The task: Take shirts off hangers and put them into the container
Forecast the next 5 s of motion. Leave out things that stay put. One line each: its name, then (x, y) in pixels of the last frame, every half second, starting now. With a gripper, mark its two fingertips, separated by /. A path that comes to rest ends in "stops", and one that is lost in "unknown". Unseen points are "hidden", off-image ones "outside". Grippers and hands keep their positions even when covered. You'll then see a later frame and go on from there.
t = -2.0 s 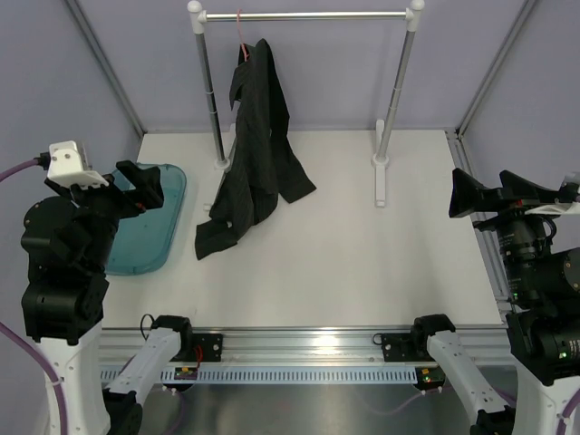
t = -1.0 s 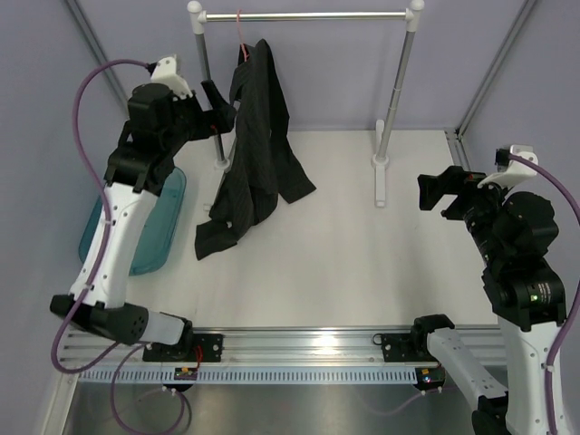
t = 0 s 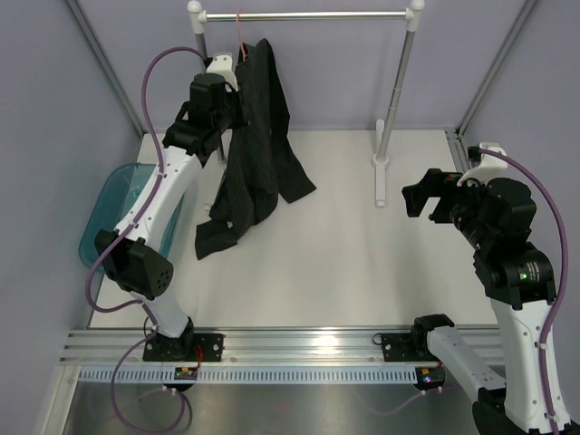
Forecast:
dark pinstriped shirt: (256, 161) (254, 154) (252, 150) (264, 182) (279, 213) (285, 225) (289, 227) (292, 227) stops
pink wire hanger: (248, 70) (245, 63) (251, 73) (296, 124) (343, 174) (366, 194) (370, 197) (372, 200) (372, 204) stops
robot's left gripper: (241, 109)/(246, 109) (238, 101)/(238, 101) (230, 105)/(231, 105) (277, 161)/(277, 161) (317, 210)/(317, 210) (333, 227)/(333, 227) (334, 230)/(335, 230) (333, 224)/(338, 228) (324, 210)/(348, 228) (330, 193)/(354, 207) (350, 203)/(352, 203)
robot's right gripper: (405, 189)/(441, 190) (405, 192)/(441, 192) (401, 197)/(437, 193) (393, 194)/(427, 187) (379, 187)/(409, 179) (356, 182)/(380, 173) (354, 176)/(362, 173) (361, 177)/(361, 177) (362, 182)/(362, 181) stops

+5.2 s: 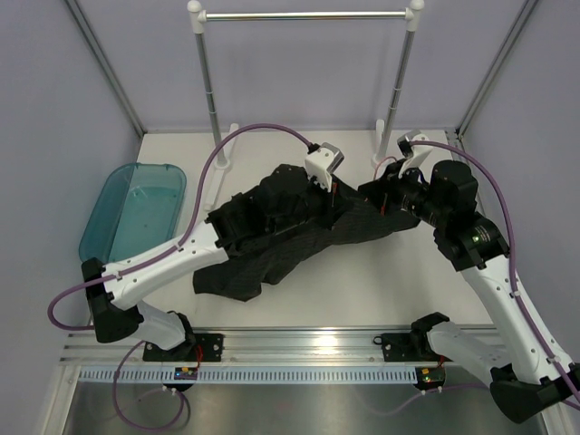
dark pinstriped shirt: (294, 230) (294, 232) (297, 235) (303, 237) (314, 237) (325, 237) (334, 235) (341, 230) (343, 229) (338, 237) (336, 237)
pink wire hanger: (370, 205) (371, 206) (371, 206) (371, 205) (375, 204) (378, 203) (378, 198) (369, 187) (362, 186) (363, 196) (356, 199)
robot's left gripper: (351, 203)/(351, 203) (329, 197)/(329, 197) (300, 204)/(300, 204) (281, 215)/(281, 215) (275, 219)/(275, 219) (283, 223)/(283, 223) (284, 212)/(284, 212) (286, 218)/(286, 218) (291, 223)/(295, 225) (272, 212)/(301, 228) (266, 195)/(296, 218)
robot's right gripper: (362, 186)/(363, 186) (369, 184)/(370, 184) (373, 183)/(373, 183) (376, 182)/(376, 182) (381, 180)/(381, 180) (387, 181)/(387, 181) (387, 174)/(387, 174) (389, 149)/(389, 149) (382, 149)/(382, 149) (379, 160)/(379, 160) (362, 163)/(363, 162)

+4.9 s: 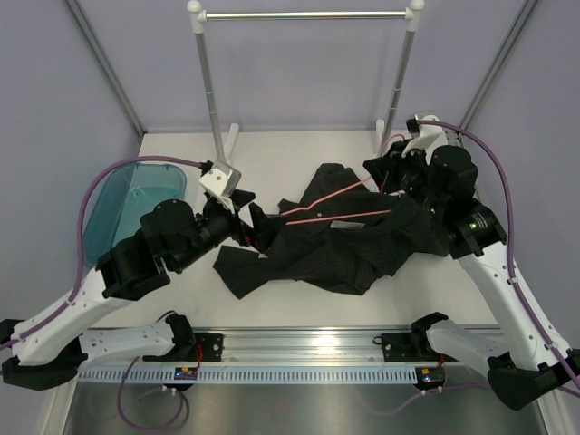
pink wire hanger: (359, 199) (350, 198) (350, 199) (342, 197) (314, 187) (267, 164) (261, 92) (265, 66) (267, 72) stops
robot's left gripper: (257, 196)/(288, 217) (299, 207)/(324, 229) (310, 220)/(314, 223) (305, 221)/(305, 221) (281, 224)/(281, 224) (236, 212)/(236, 212) (248, 134)/(248, 134) (248, 98)/(248, 98) (252, 104)/(257, 105) (231, 109)/(267, 112) (273, 144)/(307, 156)
robot's right gripper: (369, 162)/(369, 162) (353, 163)/(353, 163) (351, 165)/(351, 165) (339, 173)/(367, 159) (351, 187)/(380, 175) (362, 195)/(393, 188) (377, 212)/(408, 206) (382, 217)/(413, 211) (381, 219)/(412, 213) (380, 219)/(411, 213) (386, 218)/(418, 213)

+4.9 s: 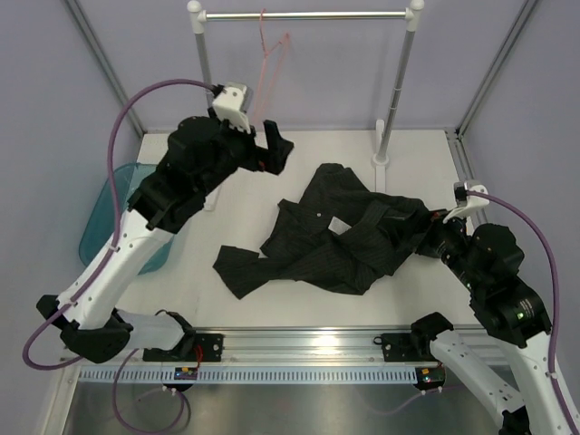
dark pinstriped shirt: (334, 237) (334, 237) (322, 239) (309, 243) (296, 246) (256, 244) (225, 241) (189, 226) (175, 228) (176, 237) (176, 237)
robot's left gripper: (257, 133)/(293, 143) (337, 188)/(366, 204) (355, 222)/(381, 239) (343, 233)/(360, 241) (311, 243)/(311, 243) (253, 228)/(253, 228) (197, 222)/(197, 222) (126, 184)/(126, 184) (74, 167)/(74, 167) (116, 216)/(122, 211) (130, 181)/(160, 162)
robot's right gripper: (385, 218)/(416, 213) (402, 223)/(434, 221) (401, 230)/(433, 228) (398, 233)/(428, 231) (391, 232)/(422, 230) (383, 223)/(413, 219) (376, 219)/(405, 215) (372, 218)/(400, 212) (373, 218)/(401, 210) (369, 224)/(397, 216) (369, 224)/(397, 216)

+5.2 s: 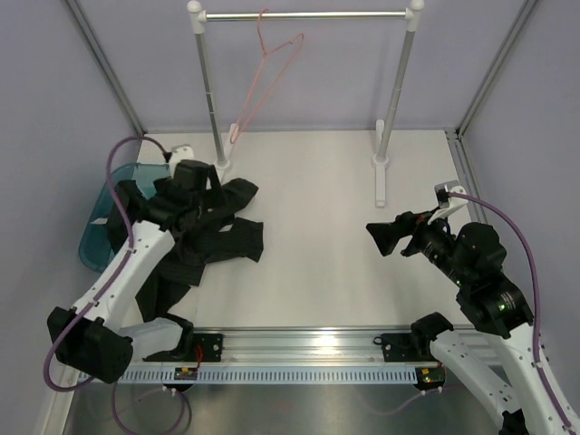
dark pinstriped shirt: (176, 237) (176, 237) (176, 237) (174, 237) (167, 236) stops
robot's left gripper: (181, 205)/(214, 195) (225, 229)/(254, 234) (244, 242)/(270, 248) (253, 246)/(255, 246) (218, 217)/(218, 217) (126, 192)/(126, 192) (109, 205)/(111, 203) (131, 194)/(160, 179) (200, 199)/(230, 200) (215, 204)/(239, 210) (217, 205)/(231, 208)

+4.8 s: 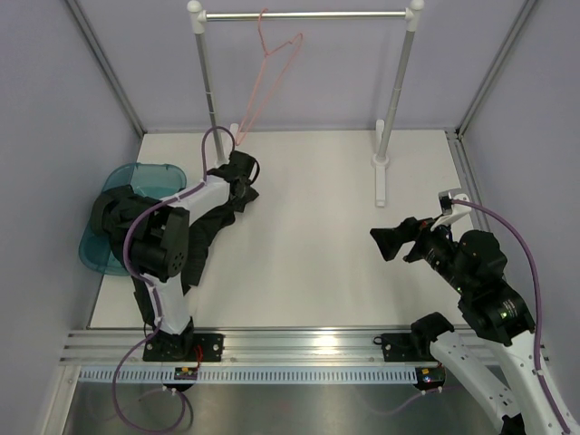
dark pinstriped shirt: (165, 233) (165, 233) (162, 232) (156, 231) (151, 230) (153, 228) (152, 227) (151, 227) (147, 227) (139, 228) (139, 231)
robot's left gripper: (215, 204)/(232, 208) (219, 210)/(231, 214) (219, 208)/(219, 208) (145, 189)/(145, 189) (125, 216)/(125, 216) (121, 224)/(145, 210) (144, 210)/(177, 196) (172, 238)/(201, 231) (178, 225)/(178, 225) (109, 203)/(109, 203) (130, 224)/(132, 223)

